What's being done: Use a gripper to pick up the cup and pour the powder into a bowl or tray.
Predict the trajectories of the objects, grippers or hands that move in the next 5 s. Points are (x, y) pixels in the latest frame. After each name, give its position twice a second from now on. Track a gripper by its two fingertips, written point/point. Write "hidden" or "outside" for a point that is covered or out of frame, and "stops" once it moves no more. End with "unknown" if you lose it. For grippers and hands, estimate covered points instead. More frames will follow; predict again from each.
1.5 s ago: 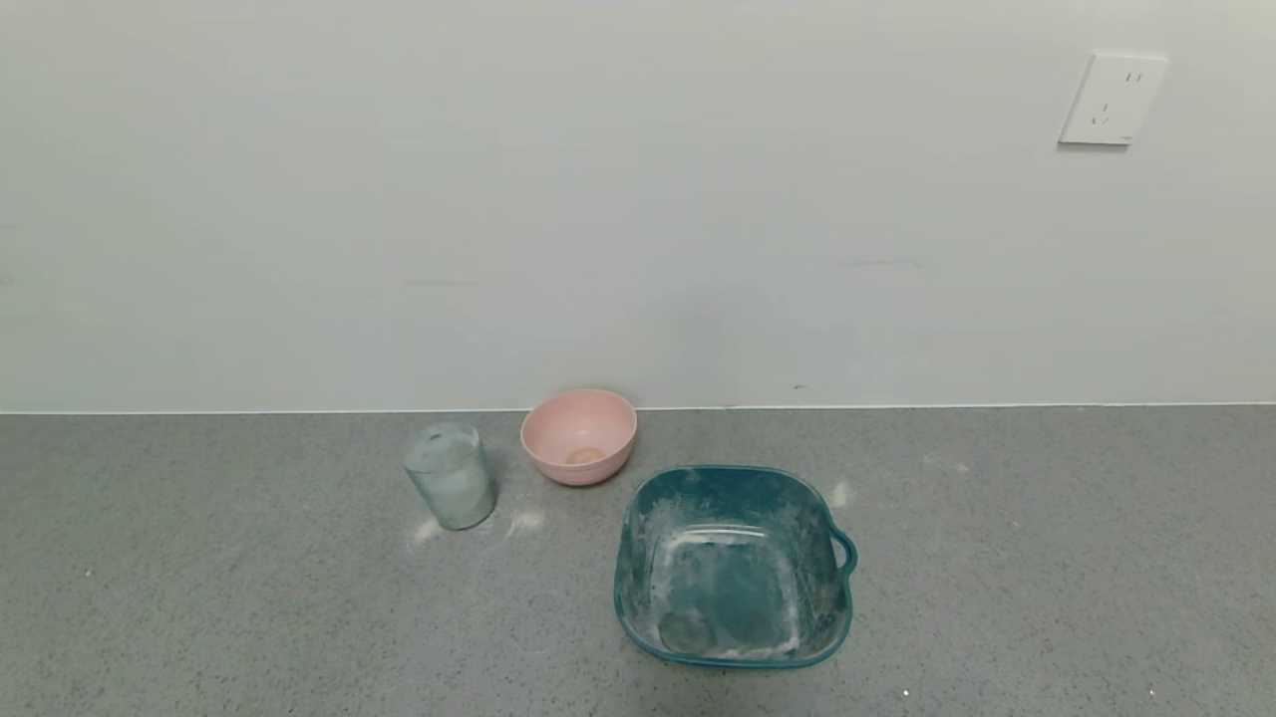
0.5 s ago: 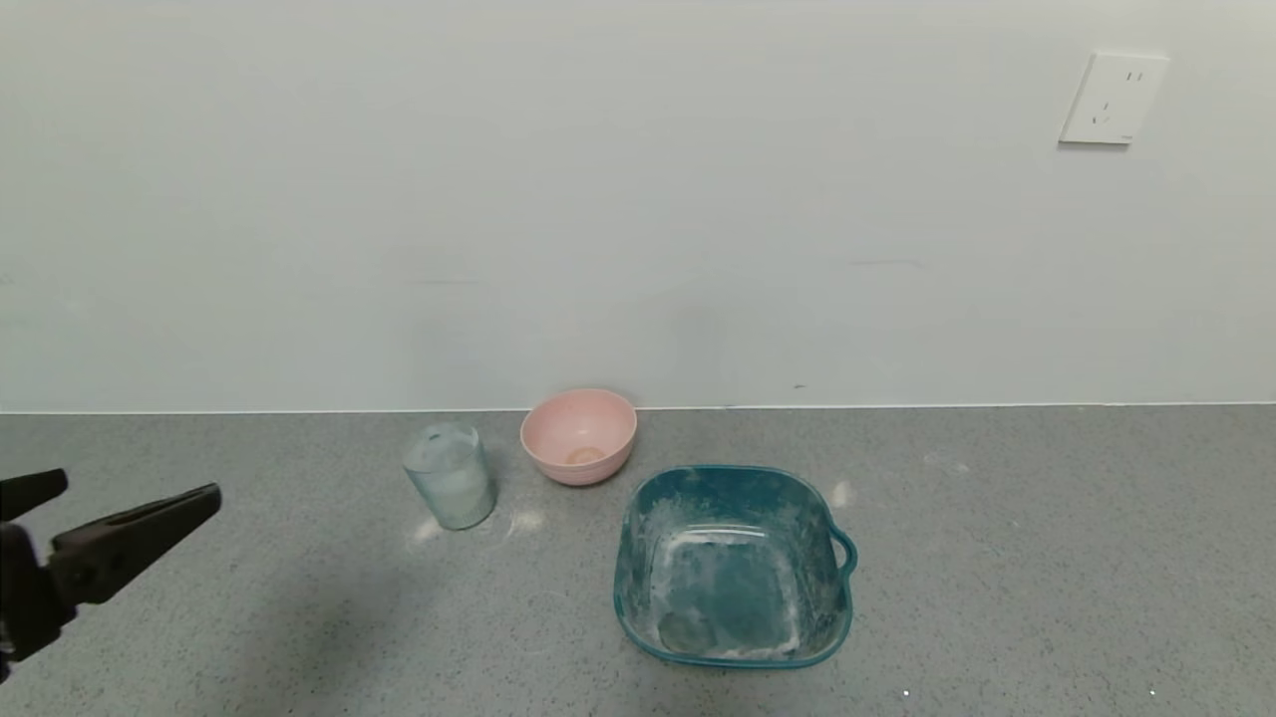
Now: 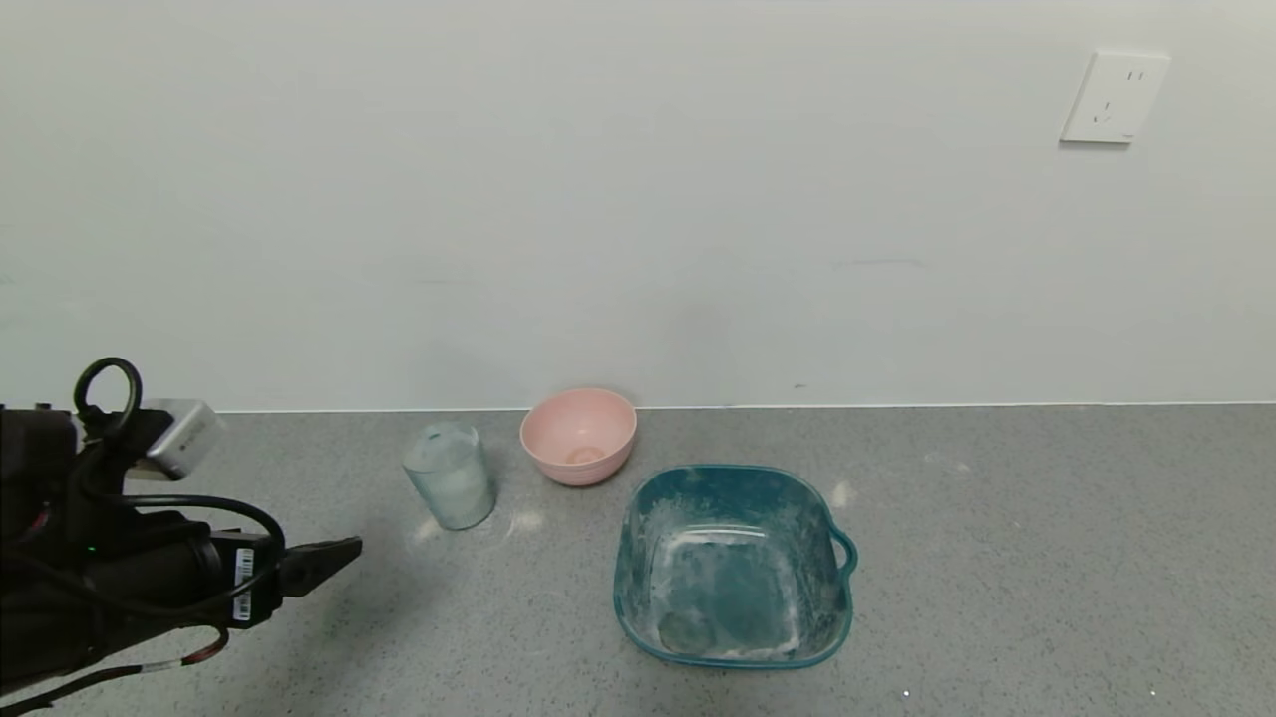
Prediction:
robot's left gripper: (234, 534)/(351, 540) (317, 545)/(414, 552) (366, 545)/(451, 552) (383, 510)/(465, 513) (398, 507)/(476, 510) (413, 494)/(489, 497) (414, 482)/(490, 485) (416, 488)/(491, 490) (416, 480)/(492, 481) stops

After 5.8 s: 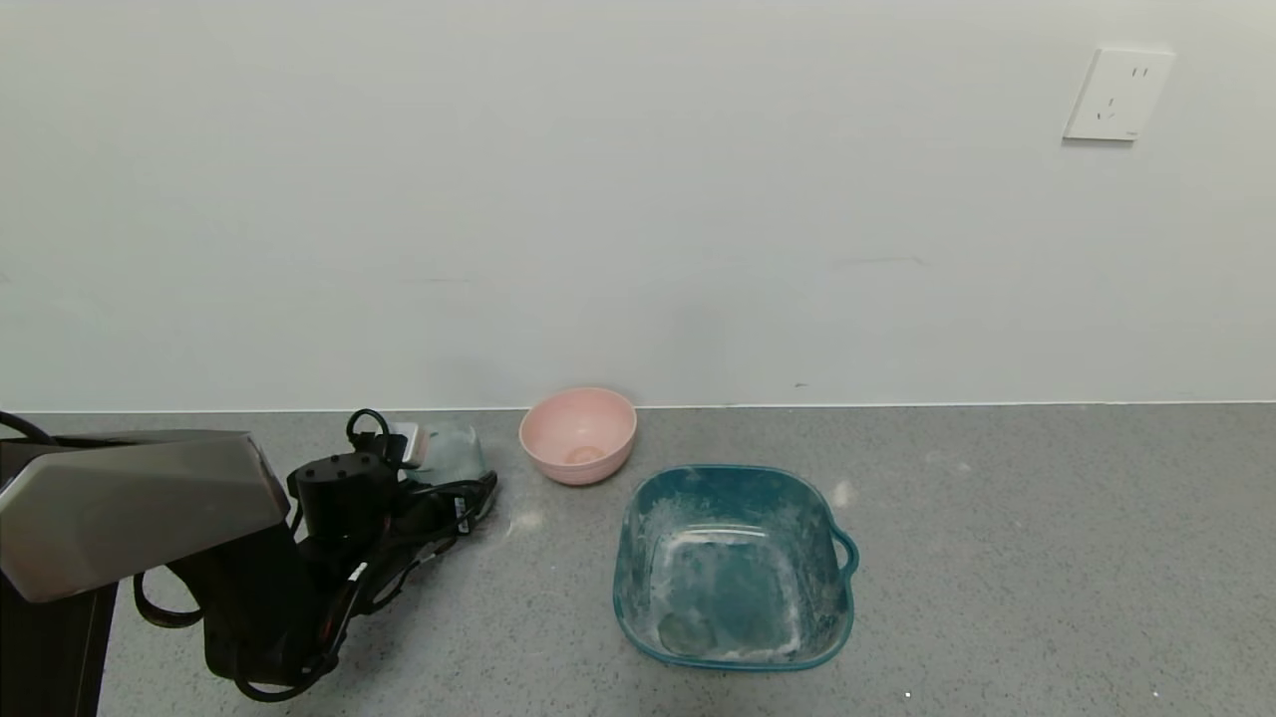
translucent ribbed cup: (449, 474) (445, 470) (429, 419) (461, 389) (511, 367) (580, 366) (628, 383) (659, 411) (665, 423) (670, 435) (669, 441)
off-white powder: (457, 494) (453, 490) (437, 443) (468, 413) (515, 393) (578, 392) (612, 398) hidden hidden hidden hidden
robot's left gripper: (428, 474)/(485, 475) (424, 471)/(481, 471) (408, 427)/(468, 428) (430, 381)/(493, 387) (486, 368)/(549, 383) (552, 361)/(615, 392) (585, 365)/(644, 407) (622, 396)/(671, 449) (632, 411)/(671, 472) (643, 416)/(673, 481) (639, 417)/(659, 484)

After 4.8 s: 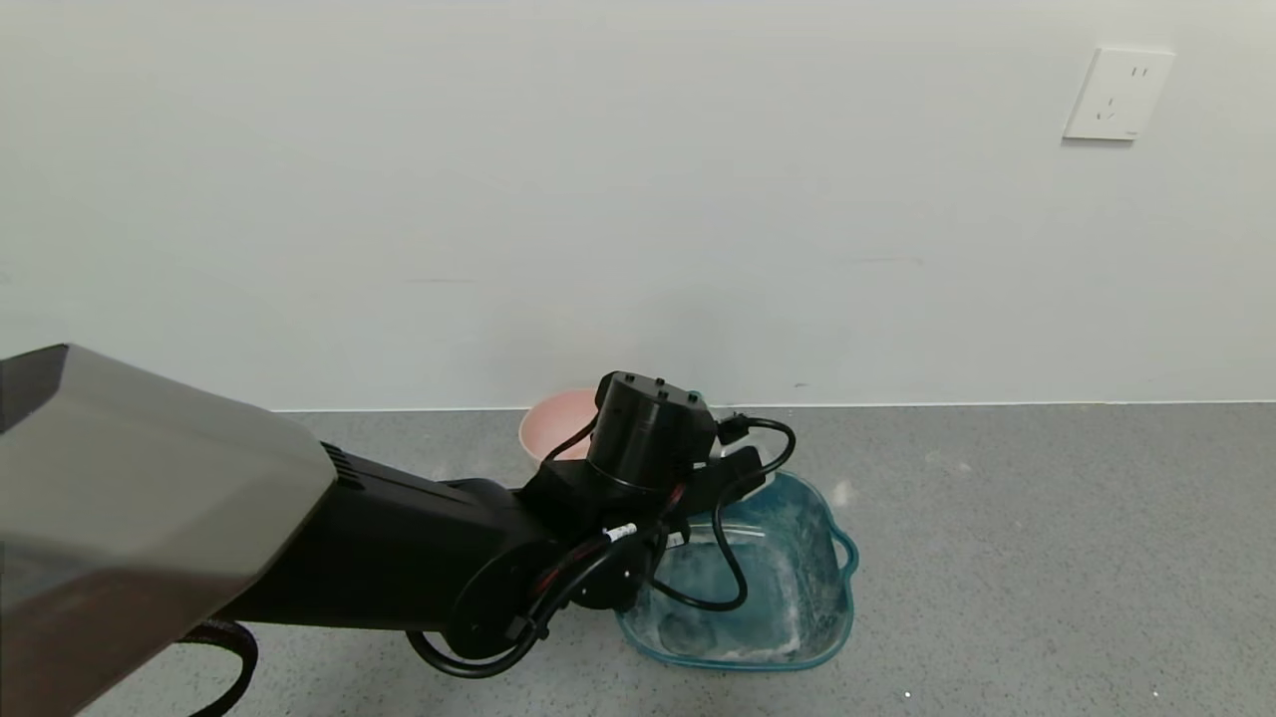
translucent ribbed cup: (674, 442) (663, 438) (659, 443) (654, 448) (647, 459) (638, 463) (634, 467) (632, 470) (632, 473) stops
robot's left gripper: (641, 419)/(665, 485) (638, 408)/(653, 477) (635, 407)/(640, 477) (642, 408)/(637, 478) (645, 413)/(629, 483) (645, 418)/(622, 487) (640, 419)/(611, 489) stops

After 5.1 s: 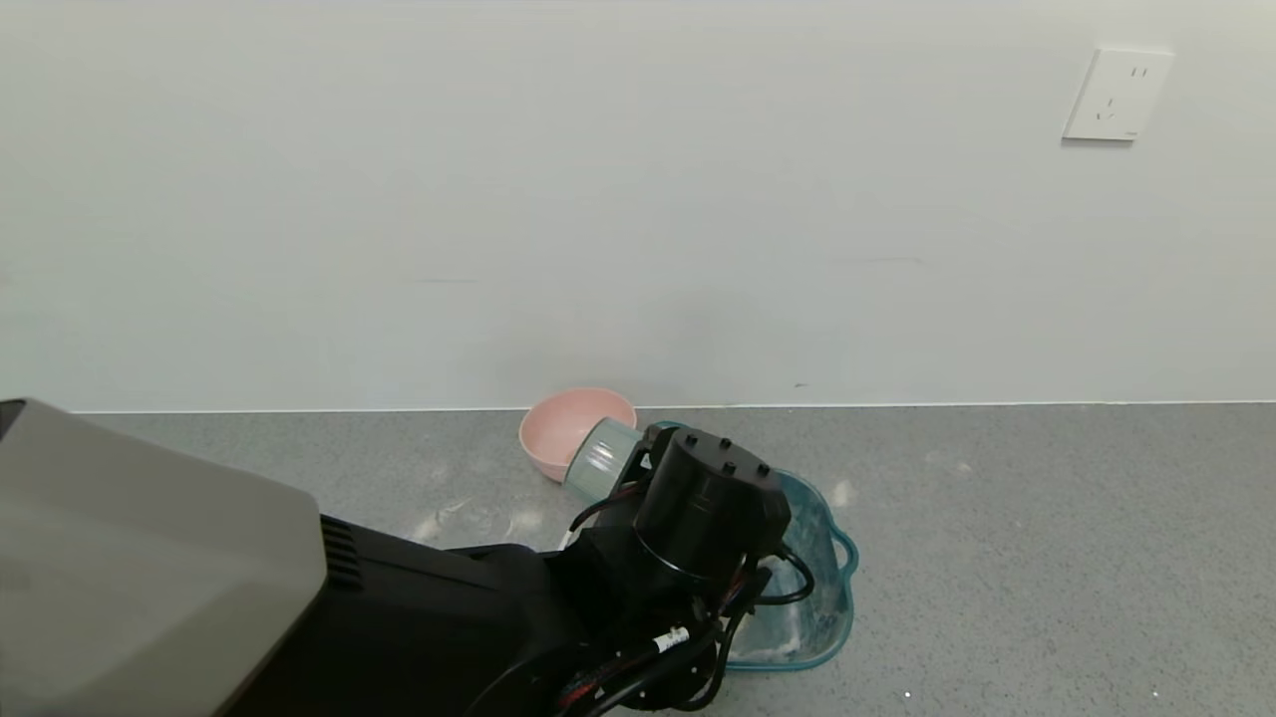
translucent ribbed cup: (636, 482) (635, 477) (634, 472) (638, 452) (650, 438) (619, 411) (588, 384) (503, 392) (408, 416) (312, 448) (287, 461)
robot's left gripper: (644, 431)/(610, 499) (644, 433)/(610, 500) (639, 421)/(609, 490) (651, 399)/(629, 469) (646, 395)/(639, 467) (609, 373)/(625, 443) (543, 353)/(573, 420) (442, 362)/(486, 427) (344, 402)/(407, 459) (279, 442)/(359, 480) (273, 456)/(350, 477)

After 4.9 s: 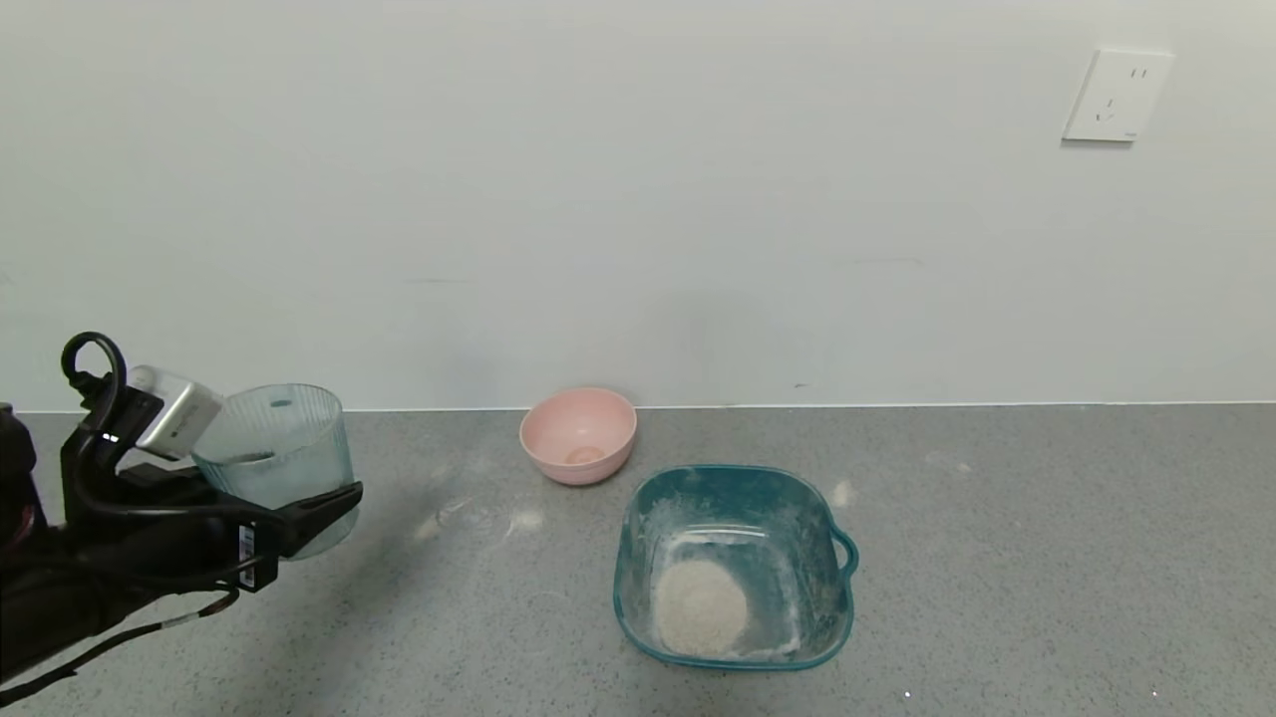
translucent ribbed cup: (283, 470) (296, 435) (349, 440) (375, 455) (391, 468) (403, 479) (409, 486) stops
robot's left gripper: (269, 461)/(347, 485) (289, 433)/(361, 445) (338, 442)/(399, 447) (364, 457)/(421, 461) (376, 468)/(430, 472) (390, 477)/(443, 482) (393, 483)/(445, 487) (396, 486)/(449, 490) (390, 485)/(454, 490) (368, 480)/(440, 485) (294, 448)/(386, 454)

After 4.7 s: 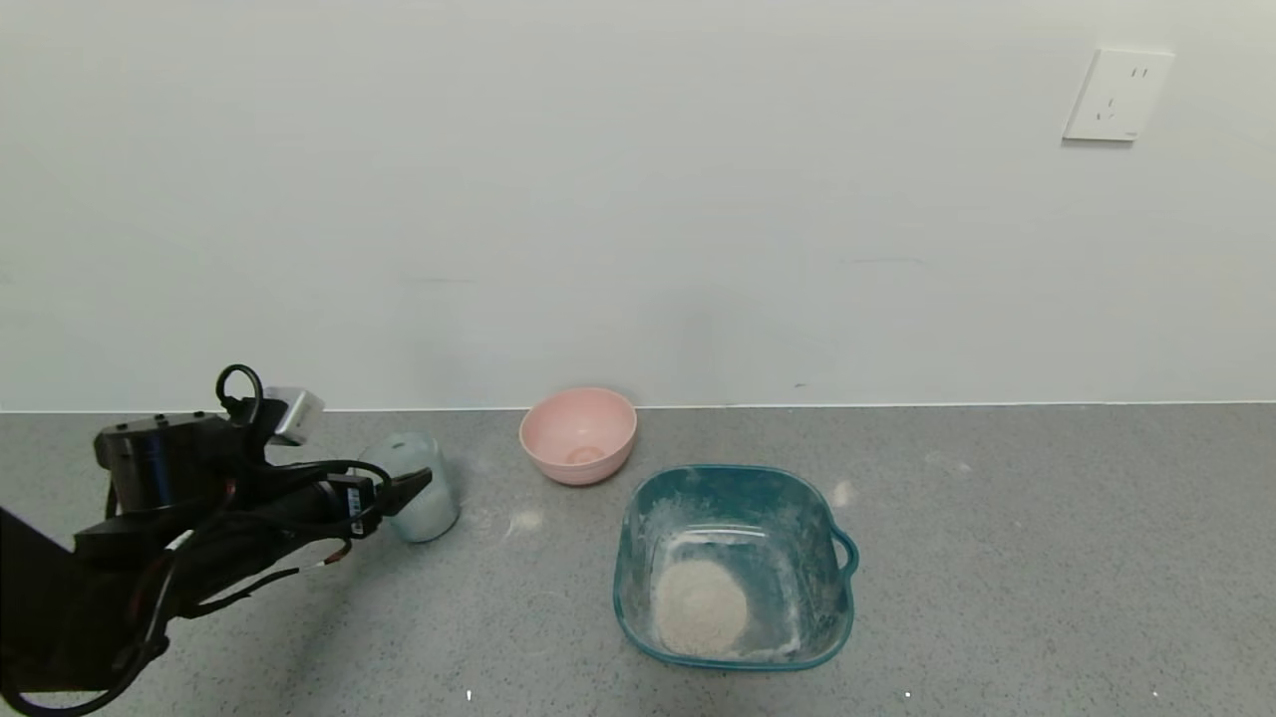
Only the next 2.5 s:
robot's left gripper: (343, 467)/(422, 473) (226, 424)/(334, 432) outside/(126, 474) outside outside outside

